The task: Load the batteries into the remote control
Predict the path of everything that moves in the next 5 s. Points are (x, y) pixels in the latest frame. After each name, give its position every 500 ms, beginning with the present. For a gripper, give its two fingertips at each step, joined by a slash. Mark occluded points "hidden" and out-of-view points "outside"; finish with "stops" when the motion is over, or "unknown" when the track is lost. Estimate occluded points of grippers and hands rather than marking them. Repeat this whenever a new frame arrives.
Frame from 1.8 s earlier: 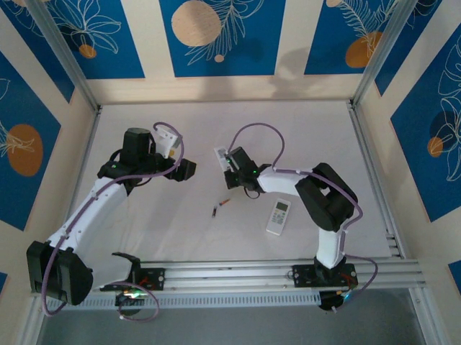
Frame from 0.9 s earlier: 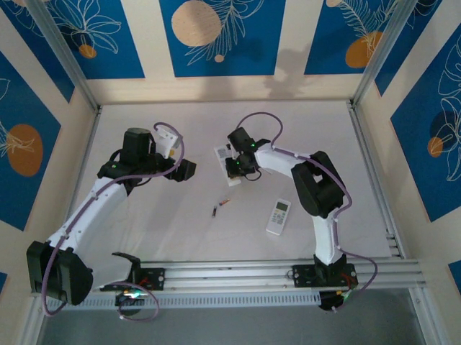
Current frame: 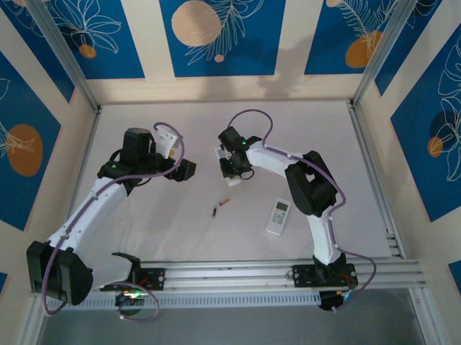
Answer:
robot's right gripper: (228, 173)/(229, 173) (231, 160)/(239, 158) (269, 145)/(281, 147) (272, 153)/(277, 166) (270, 159)/(272, 173) (269, 163)/(270, 174) (274, 166)/(276, 173) (274, 159)/(281, 171) (268, 163)/(273, 174) (269, 165)/(272, 173) (270, 166)/(272, 172)

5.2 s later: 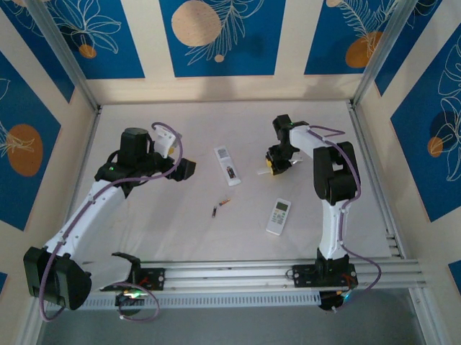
long white battery cover: (264, 170) (267, 159) (264, 178) (264, 178) (264, 178) (262, 176) (252, 166) (243, 162) (236, 166) (228, 170) (229, 171)
robot's left gripper: (175, 151)/(195, 163) (175, 151)/(195, 163) (175, 152)/(195, 164) (175, 152)/(195, 164) (175, 152)/(195, 164) (175, 152)/(196, 165) (176, 152)/(196, 165) (169, 150)/(191, 162) (164, 148)/(188, 160) stops
robot's right gripper: (271, 167)/(273, 172) (269, 153)/(273, 156) (244, 154)/(251, 152) (262, 157)/(277, 160) (264, 167)/(275, 174) (266, 173)/(272, 176) (265, 169)/(269, 171) (232, 155)/(237, 154) (224, 158)/(228, 155) (224, 162)/(229, 160) (225, 165)/(230, 163)

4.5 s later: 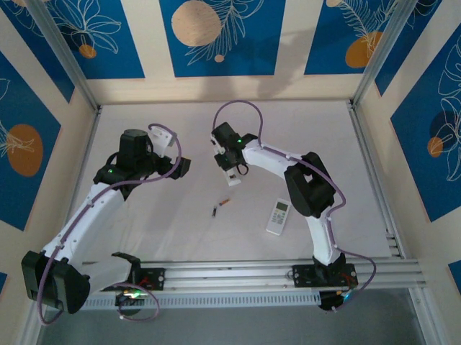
robot's left gripper: (164, 148)/(188, 160) (164, 148)/(188, 160) (164, 148)/(188, 160) (164, 148)/(188, 160) (164, 148)/(188, 160) (164, 148)/(188, 160) (164, 148)/(188, 160) (164, 148)/(188, 160) (164, 148)/(188, 160) (164, 148)/(188, 160) (174, 149)/(194, 150)
robot's right gripper: (224, 162)/(229, 160) (225, 165)/(230, 163) (226, 168)/(231, 165) (227, 170)/(235, 167) (224, 167)/(234, 163) (231, 163)/(231, 163) (233, 168)/(233, 168) (232, 167)/(233, 166) (228, 170)/(240, 168) (226, 175)/(239, 173) (225, 172)/(235, 170)

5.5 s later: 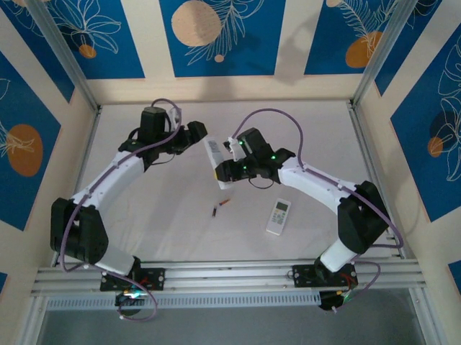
slim white remote control: (218, 162) (212, 166) (207, 166) (200, 164) (202, 163) (232, 156) (240, 156) stops
long white battery cover: (222, 174) (217, 178) (213, 178) hidden hidden hidden hidden hidden hidden hidden hidden
robot's left gripper: (195, 141)/(208, 132) (206, 143)/(209, 141) (198, 146)/(200, 144) (189, 149)/(191, 146) (183, 154)/(193, 143) (172, 130)/(194, 129) (170, 164)/(190, 170) (174, 177)/(192, 180) (176, 178)/(194, 181) (179, 177)/(199, 183) (178, 179)/(197, 186)
robot's right gripper: (217, 174)/(225, 172) (212, 178)/(220, 176) (207, 170)/(221, 163) (202, 177)/(214, 168) (205, 175)/(210, 171) (237, 158)/(242, 158) (233, 163)/(238, 163) (230, 161)/(241, 161) (249, 148)/(265, 151) (274, 190)/(292, 197) (270, 212)/(288, 217)

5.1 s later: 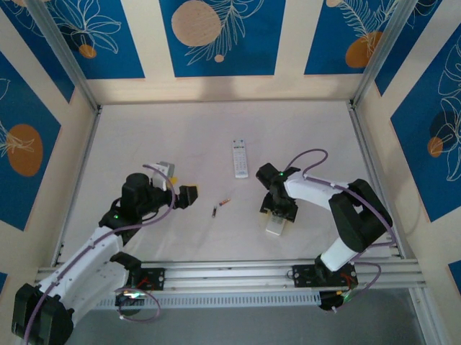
white remote control with display: (278, 216) (264, 198) (221, 164) (218, 170) (213, 175) (207, 176) (200, 178) (209, 154) (205, 146) (204, 143) (202, 139)
robot's left gripper: (178, 179)/(197, 186) (176, 179)/(196, 180) (200, 148)/(214, 142) (211, 158)/(216, 155) (198, 164)/(201, 162) (189, 166)/(191, 163) (184, 165)/(188, 161) (172, 143)/(190, 133) (201, 130)/(204, 125) (201, 123)/(201, 122) (196, 119)/(197, 118)
robot's right gripper: (270, 212)/(287, 218) (259, 194)/(271, 199) (216, 163)/(225, 160) (210, 172)/(219, 168) (206, 176)/(221, 167) (200, 190)/(212, 170) (202, 182)/(205, 178) (214, 156)/(217, 155) (207, 153)/(208, 152) (203, 148)/(205, 149) (212, 142)/(218, 148)

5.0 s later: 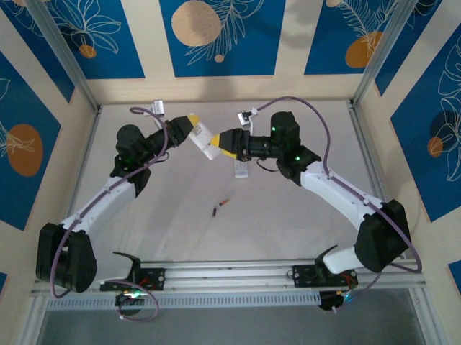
white remote control with display: (202, 139) (200, 136) (198, 135) (192, 143) (190, 147) (190, 149) (191, 154) (193, 155) (195, 155) (197, 175) (195, 183)
short white battery cover: (212, 149) (211, 146) (212, 144) (252, 156) (264, 172) (265, 185) (269, 188) (269, 188) (269, 188) (269, 188) hidden
robot's left gripper: (196, 119)/(197, 118) (192, 119)/(192, 118) (190, 120)/(190, 119) (181, 127)/(182, 126) (181, 132)/(182, 130) (182, 133)/(183, 132) (185, 140)/(186, 139) (190, 139)/(192, 138) (183, 144)/(192, 138) (145, 150)/(171, 167) (153, 164)/(175, 184)
robot's right gripper: (212, 142)/(218, 148) (212, 144)/(214, 148) (213, 145)/(213, 146) (257, 145)/(257, 145) (264, 169)/(265, 169) (267, 182)/(270, 186) (244, 163)/(261, 163) (191, 173)/(206, 154) (194, 167)/(201, 157) (201, 185)/(203, 173) (204, 191)/(203, 180)

